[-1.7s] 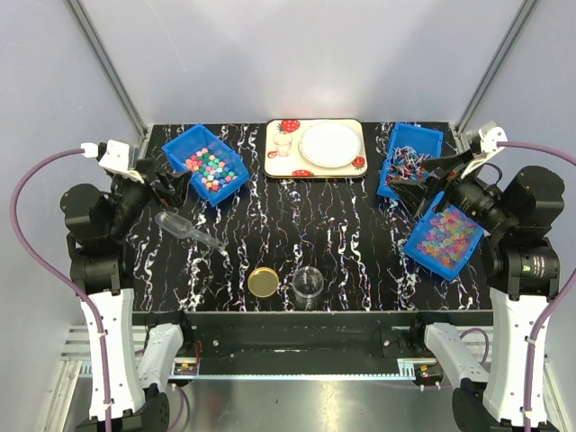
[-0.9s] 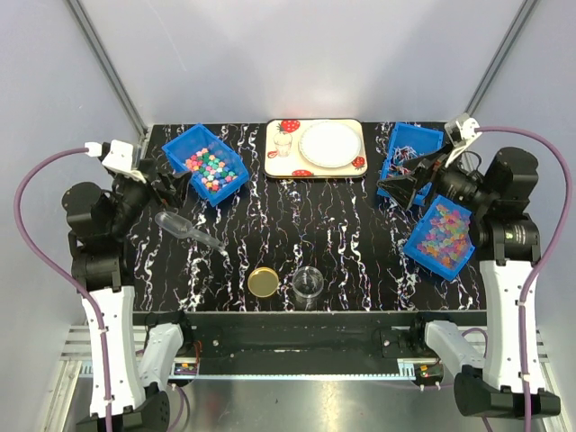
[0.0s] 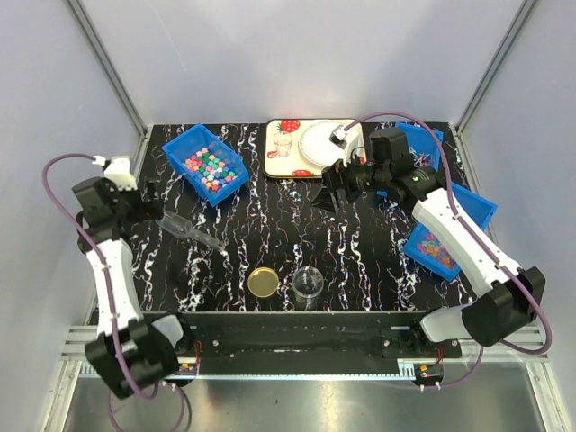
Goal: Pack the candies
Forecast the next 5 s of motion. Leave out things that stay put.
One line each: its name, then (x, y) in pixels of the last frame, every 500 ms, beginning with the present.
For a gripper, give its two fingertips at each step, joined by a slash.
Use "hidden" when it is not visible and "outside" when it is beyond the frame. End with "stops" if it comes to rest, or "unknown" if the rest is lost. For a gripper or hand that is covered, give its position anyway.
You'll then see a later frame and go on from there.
clear plastic scoop: (186, 229) (186, 229) (186, 229) (186, 229) (188, 230) (193, 232) (193, 226) (200, 213) (227, 199) (253, 185) (257, 189)
robot's left gripper: (132, 206)/(164, 203) (133, 217)/(161, 212) (141, 219)/(164, 215) (157, 221)/(175, 220) (163, 222)/(172, 221) (170, 221)/(172, 221) (170, 210)/(171, 210) (178, 193)/(178, 193) (201, 171)/(201, 171) (228, 157)/(228, 157) (233, 166)/(233, 166)
robot's right gripper: (312, 204)/(329, 187) (316, 203)/(334, 183) (321, 203)/(339, 182) (321, 204)/(340, 182) (321, 203)/(340, 182) (321, 203)/(340, 182) (321, 203)/(340, 181) (320, 205)/(339, 183) (312, 208)/(328, 184) (288, 206)/(302, 174) (267, 213)/(279, 182)

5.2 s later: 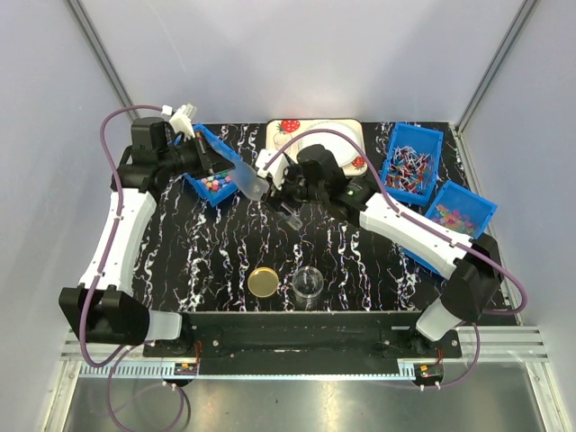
clear plastic scoop: (258, 189) (260, 184) (284, 198) (305, 211) (308, 208) (304, 204) (302, 203) (300, 202) (307, 202) stops
robot's left gripper: (234, 166)/(234, 166) (233, 167)/(234, 166) (220, 149)/(239, 149) (257, 180)/(270, 193) (259, 177)/(272, 188) (276, 184)/(284, 192) (284, 190)/(285, 190) (286, 194)/(286, 194) (290, 192)/(290, 192) (290, 193)/(290, 193) (290, 197)/(290, 197)
robot's right gripper: (266, 207)/(277, 181) (271, 199)/(275, 191) (296, 215)/(298, 206) (318, 224)/(320, 216) (321, 222)/(324, 213) (315, 215)/(318, 206) (317, 211)/(320, 201) (312, 218)/(317, 200) (318, 210)/(321, 200) (317, 210)/(319, 201) (316, 213)/(319, 204)

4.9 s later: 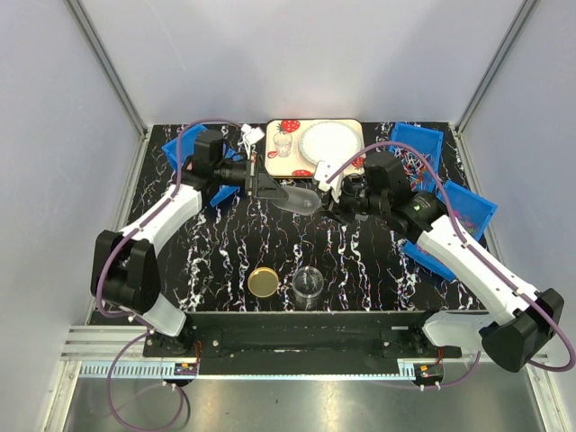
clear plastic scoop: (311, 203) (311, 203) (301, 213) (305, 214) (310, 214) stops
blue bin of star candies: (206, 165) (206, 165) (206, 165) (206, 165) (206, 165) (206, 165) (206, 165) (207, 165) (211, 165) (215, 167) (219, 170)
robot's left gripper: (290, 196)/(290, 196) (290, 195)/(290, 195) (289, 187)/(290, 189) (219, 134)/(238, 137) (176, 140)/(205, 141) (163, 133)/(192, 137) (161, 137)/(189, 141) (165, 145)/(192, 150) (172, 147)/(185, 149) (173, 155)/(194, 159) (172, 160)/(196, 165)
robot's right gripper: (316, 212)/(319, 203) (316, 212)/(319, 202) (310, 221)/(311, 211) (315, 222)/(317, 212) (318, 223)/(320, 213) stops

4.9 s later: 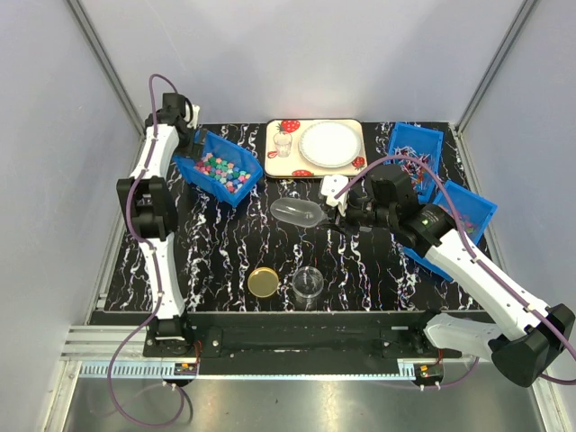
clear plastic scoop: (311, 215) (311, 215) (311, 215) (312, 215) (312, 214) (312, 216) (307, 210) (301, 196) (298, 187) stops
blue bin of star candies: (218, 168) (223, 179) (228, 190) (229, 193) (229, 193) (228, 193) (229, 193) (237, 188) (244, 181) (246, 182) (247, 186)
robot's left gripper: (171, 158)/(195, 162) (181, 173)/(194, 176) (186, 199)/(207, 201) (189, 190)/(202, 193) (187, 199)/(194, 200) (191, 205)/(194, 205) (192, 206)/(193, 206) (209, 205)/(210, 205) (216, 206)/(217, 206) (231, 209)/(231, 209) (214, 211)/(215, 210)
robot's right gripper: (320, 224)/(322, 214) (320, 224)/(322, 214) (320, 224)/(322, 214) (321, 223)/(323, 213) (321, 223)/(323, 213) (321, 225)/(323, 215) (318, 221)/(320, 211) (303, 203)/(306, 194) (305, 194)/(309, 183) stops

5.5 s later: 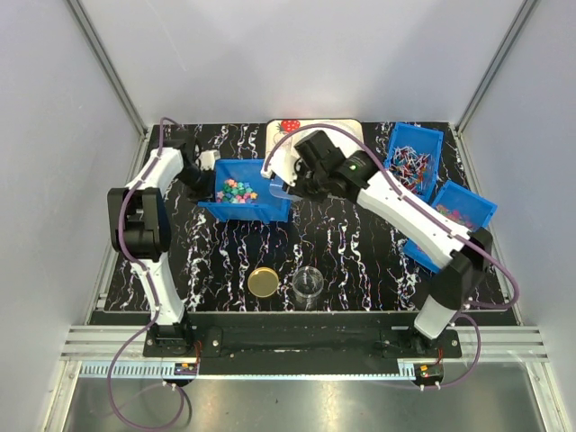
clear plastic scoop: (293, 190) (277, 190) (267, 196) (262, 199) (258, 200) (255, 205) (255, 208) (258, 205) (262, 201) (265, 200) (268, 201)
blue bin of star candies: (248, 191) (252, 194) (255, 195) (254, 200) (252, 207) (255, 206) (253, 208) (255, 202) (256, 195) stops
robot's right gripper: (306, 196)/(309, 187) (294, 191)/(295, 182) (288, 201)/(288, 193) (282, 206)/(282, 198) (277, 213)/(277, 206) (267, 219)/(267, 211) (264, 221)/(264, 214) (267, 220)/(268, 212) (271, 213)/(273, 205) stops

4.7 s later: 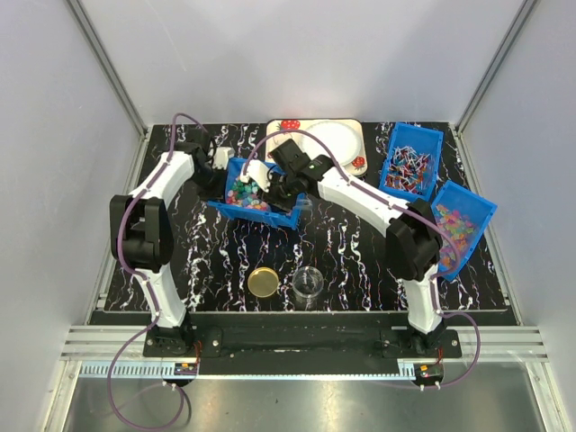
clear plastic scoop: (265, 200) (269, 202) (273, 200) (280, 196) (285, 186) (290, 189) (296, 194) (304, 202) (319, 223) (333, 241) (341, 254)
robot's right gripper: (274, 210)/(276, 203) (276, 211)/(278, 204) (280, 208)/(282, 200) (287, 205)/(290, 198) (291, 191)/(295, 184) (295, 195)/(299, 188) (299, 195)/(303, 187) (311, 208)/(314, 199) (327, 229)/(330, 220) (341, 250)/(344, 241) (350, 262)/(352, 253)

